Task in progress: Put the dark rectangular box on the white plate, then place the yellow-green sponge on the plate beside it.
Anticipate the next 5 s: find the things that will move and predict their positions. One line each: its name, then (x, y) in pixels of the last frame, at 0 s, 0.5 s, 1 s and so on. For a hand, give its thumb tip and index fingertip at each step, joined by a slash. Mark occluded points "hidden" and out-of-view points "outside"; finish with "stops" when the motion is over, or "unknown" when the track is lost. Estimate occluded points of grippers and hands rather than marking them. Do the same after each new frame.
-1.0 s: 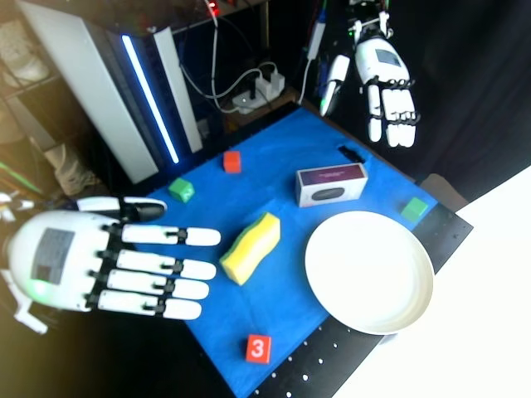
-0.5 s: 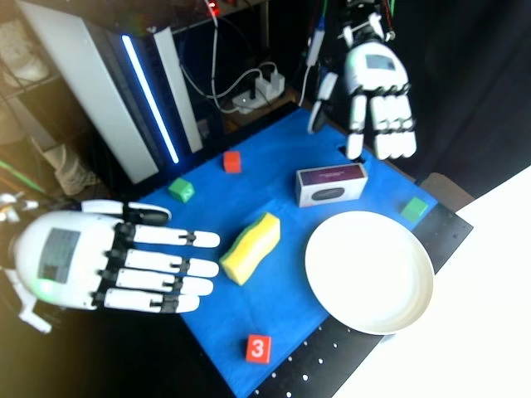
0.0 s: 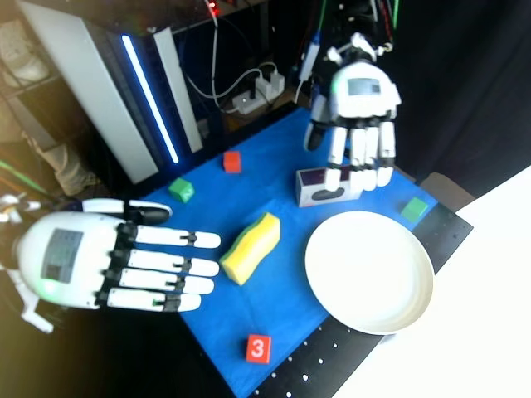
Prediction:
purple and white rectangular box: (331, 185) (331, 185) (338, 174) (353, 199) (384, 235) (379, 258) (376, 267) stops
left robot hand: (171, 213)/(220, 241) (172, 216)/(222, 241) (174, 218)/(224, 240) (176, 219)/(226, 240) (182, 216)/(232, 240) (186, 213)/(237, 237) (192, 210)/(246, 232) (203, 209)/(262, 229) (224, 218)/(286, 240) (238, 233)/(303, 252) (246, 233)/(286, 247)
right robot hand: (309, 149)/(331, 190) (328, 163)/(347, 201) (337, 154)/(360, 170) (350, 178)/(386, 189) (378, 211)/(414, 235) (377, 219)/(432, 257) (357, 195)/(421, 231) (329, 154)/(394, 173) (321, 123)/(388, 123) (319, 115)/(396, 108) (319, 115)/(395, 108)

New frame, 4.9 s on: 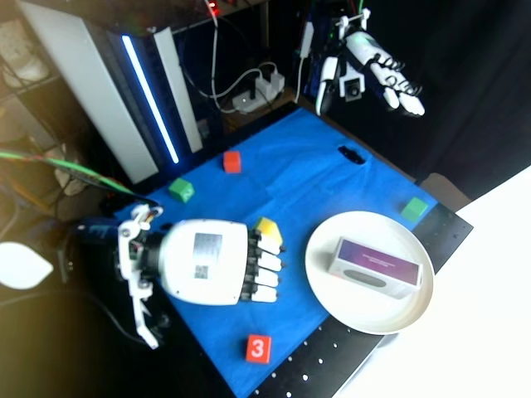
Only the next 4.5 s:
yellow-green sponge: (253, 251) (284, 235) (339, 197) (350, 190) (351, 211) (349, 220) (350, 233) stops
left robot hand: (241, 236)/(280, 250) (266, 221)/(310, 236) (323, 184)/(370, 196) (335, 178)/(378, 187) (336, 199)/(379, 210) (334, 202)/(386, 217) (334, 192)/(409, 210) (307, 183)/(393, 191) (243, 164)/(308, 168) (165, 165)/(161, 161)
right robot hand: (319, 115)/(395, 108) (319, 115)/(393, 109) (316, 116)/(392, 112) (319, 117)/(393, 112) (319, 117)/(394, 113) (317, 116)/(393, 114) (316, 116)/(393, 114) (317, 105)/(403, 97) (314, 82)/(406, 54) (315, 54)/(405, 15)

